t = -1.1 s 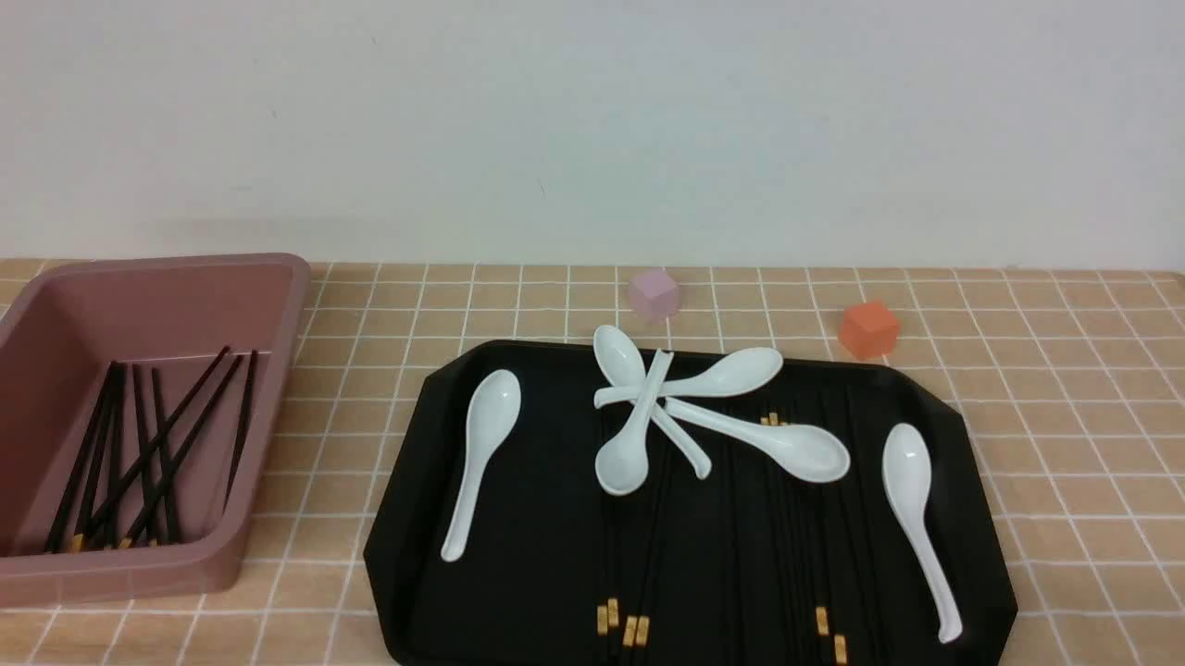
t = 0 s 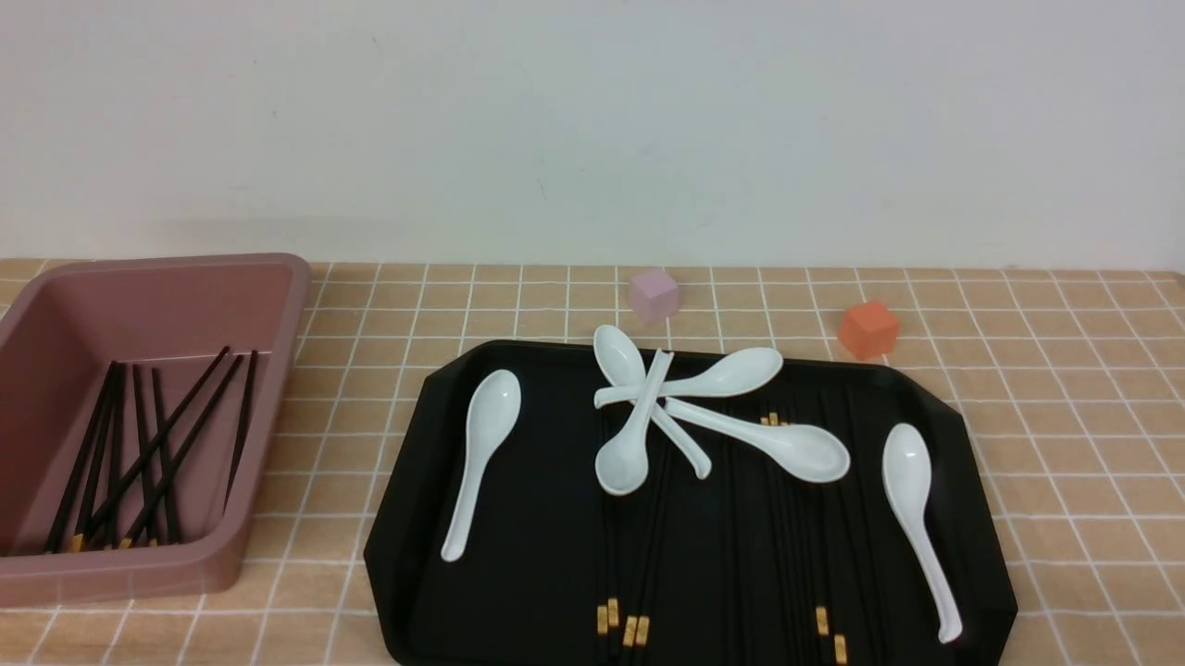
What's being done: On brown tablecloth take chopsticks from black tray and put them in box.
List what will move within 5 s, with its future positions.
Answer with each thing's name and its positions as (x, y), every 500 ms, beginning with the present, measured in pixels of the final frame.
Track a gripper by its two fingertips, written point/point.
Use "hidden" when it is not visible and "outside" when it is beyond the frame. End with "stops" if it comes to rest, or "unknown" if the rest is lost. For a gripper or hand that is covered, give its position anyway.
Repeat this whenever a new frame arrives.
pair of black chopsticks with gold bands: (611, 522) (611, 522) (611, 522) (611, 522) (611, 522) (611, 522) (611, 522) (611, 522) (598, 524) (568, 520) (465, 449)
robot's left gripper: outside outside outside outside (384, 609)/(384, 609) (552, 571)/(594, 562) (578, 580)/(635, 570) (572, 570)/(627, 564) (556, 583)/(596, 582) (555, 588)/(575, 588) (468, 485)/(491, 483)

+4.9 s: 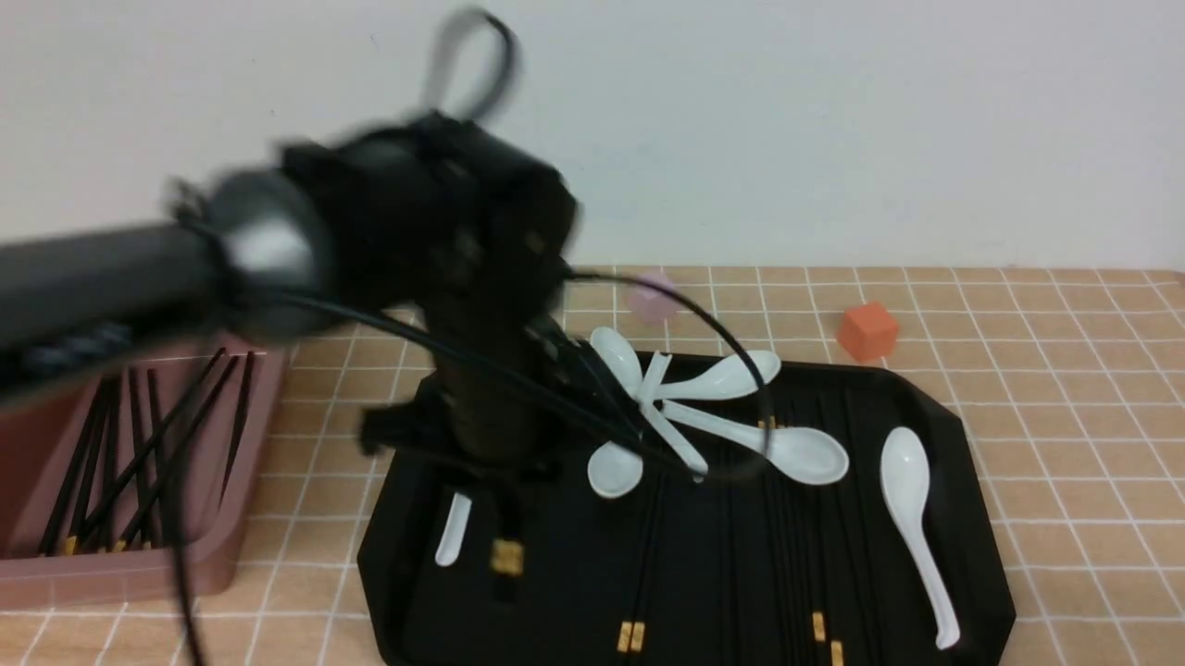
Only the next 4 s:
pair of black chopsticks with gold bands: (518, 464) (118, 352) (128, 424) (91, 464) stops
robot's left gripper: (502, 506)/(524, 504) (92, 385)/(118, 380) (97, 442)/(133, 437) (99, 383)/(104, 382) (38, 399)/(38, 399) outside outside outside outside

